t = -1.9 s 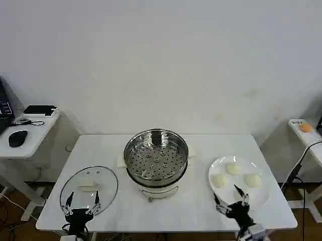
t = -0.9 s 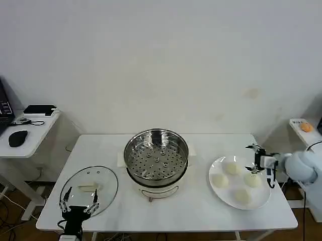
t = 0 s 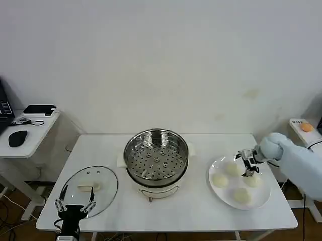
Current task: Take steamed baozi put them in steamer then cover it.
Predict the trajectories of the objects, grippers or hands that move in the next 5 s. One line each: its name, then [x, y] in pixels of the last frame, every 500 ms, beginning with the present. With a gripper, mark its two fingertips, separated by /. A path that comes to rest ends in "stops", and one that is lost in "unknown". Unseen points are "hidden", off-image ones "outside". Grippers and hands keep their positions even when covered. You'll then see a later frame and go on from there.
white baozi: [233, 169] [233, 169] [232, 167] [218, 142] [202, 129] [183, 135] [164, 141] [153, 145] stops
robot's left gripper: [70, 184]/[93, 185] [69, 185]/[92, 186] [72, 184]/[94, 186] [70, 184]/[93, 185] [74, 186]/[95, 185] [73, 187]/[93, 184] [71, 188]/[91, 185] [70, 188]/[90, 185] [70, 187]/[89, 184] [69, 183]/[89, 180] [73, 179]/[92, 177]
robot's right gripper: [237, 176]/[233, 162] [235, 177]/[231, 165] [234, 173]/[231, 162] [222, 146]/[218, 135] [186, 132]/[181, 120] [160, 143]/[152, 133] [157, 150]/[147, 143] [160, 151]/[147, 145] [161, 147]/[147, 139] [190, 138]/[178, 126] [228, 164]/[219, 149]

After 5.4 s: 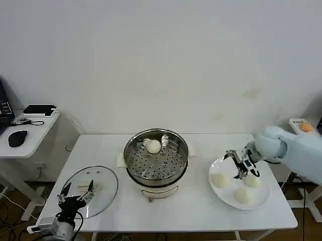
white baozi: [220, 180] [220, 180] [219, 179] [219, 180] [224, 175] [215, 152] [185, 133] [149, 141] [140, 155] [138, 158] [138, 158]
robot's right gripper: [231, 182]/[223, 167] [228, 192]/[221, 176] [222, 190]/[217, 176] [223, 189]/[219, 177] [227, 182]/[223, 170] [218, 159]/[216, 146] [178, 138]/[176, 124] [143, 152]/[142, 139] [138, 164]/[138, 152] [138, 167]/[138, 151] [158, 153]/[157, 136]

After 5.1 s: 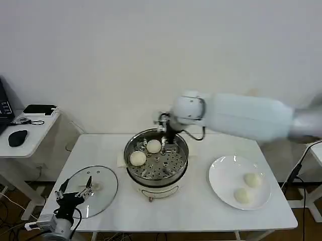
white baozi: [242, 195] [242, 195] [242, 195] [242, 195] [242, 195] [243, 196] [240, 183] [236, 163] [212, 135] [173, 143] [154, 161]
robot's left gripper: [69, 176]/[89, 174] [69, 177]/[88, 175] [71, 180]/[91, 178] [67, 182]/[87, 179] [67, 183]/[87, 180] [67, 183]/[87, 180] [67, 182]/[86, 179] [66, 180]/[86, 178] [65, 181]/[85, 178] [59, 182]/[79, 179] [55, 183]/[76, 179]
robot's right gripper: [168, 153]/[165, 136] [218, 168]/[213, 150] [243, 190]/[237, 173] [246, 201]/[240, 184] [245, 205]/[239, 188] [245, 206]/[240, 191] [246, 203]/[242, 191] [237, 171]/[234, 159] [208, 143]/[204, 131] [172, 154]/[166, 142] [158, 171]/[149, 161]

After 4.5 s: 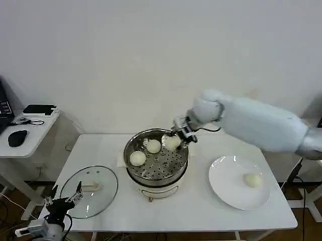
white baozi: [173, 143] [154, 161] [155, 169] [155, 172] stops
white baozi: [253, 180] [253, 180] [253, 180] [253, 180] [253, 180] [253, 180] [253, 180] [253, 180] [252, 179] [252, 178] [249, 170]
robot's right gripper: [172, 154]/[166, 142] [158, 171]/[149, 161] [160, 180]/[149, 171] [161, 177]/[148, 165] [172, 152]/[164, 136] [222, 156]/[217, 140] [249, 179]/[245, 162] [255, 187]/[251, 171] [256, 189]/[253, 173] [252, 187]/[250, 174] [253, 181]/[251, 169]

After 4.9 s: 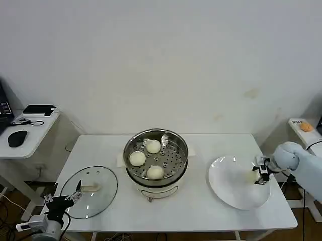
white baozi: [253, 176] [231, 149] [196, 140] [175, 147] [171, 153] [170, 156] stops
robot's left gripper: [59, 181]/[79, 178] [60, 179]/[80, 177] [59, 180]/[79, 177] [59, 180]/[80, 177] [58, 180]/[78, 177] [58, 180]/[78, 177] [59, 180]/[79, 177] [60, 181]/[80, 178] [56, 180]/[77, 177] [53, 176]/[75, 179] [69, 180]/[80, 191]
robot's right gripper: [253, 184]/[251, 172] [232, 156]/[230, 143] [192, 147]/[190, 134] [173, 156]/[172, 143] [169, 162]/[169, 149] [169, 164]/[169, 148] [168, 154]/[169, 138] [164, 140]/[168, 123] [167, 123]/[180, 109] [214, 138]/[233, 131] [244, 159]/[265, 156]

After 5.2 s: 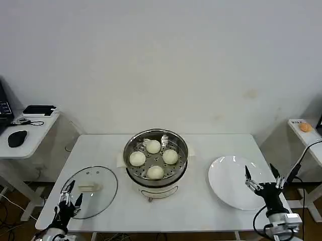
glass lid with cream handle: [89, 192] [89, 192] [89, 191] [88, 190] [87, 188] [76, 169] [76, 153] [106, 147] [131, 145] [150, 149] [154, 152]
robot's left gripper: [77, 182]/[85, 193] [84, 178]/[89, 190] [84, 172]/[88, 183] [86, 178]/[86, 178] [86, 176]/[86, 176] [69, 160]/[69, 160] [69, 137]/[69, 137] [102, 131]/[102, 131] [130, 129]/[130, 129] [148, 133]/[148, 133] [153, 136]/[153, 136]
robot's right gripper: [248, 163]/[270, 162] [253, 170]/[275, 170] [251, 174]/[273, 173] [249, 174]/[270, 173] [250, 174]/[272, 173] [248, 174]/[269, 173] [243, 177]/[264, 175] [236, 180]/[257, 178] [230, 182]/[250, 179] [227, 183]/[246, 179] [225, 184]/[244, 180]

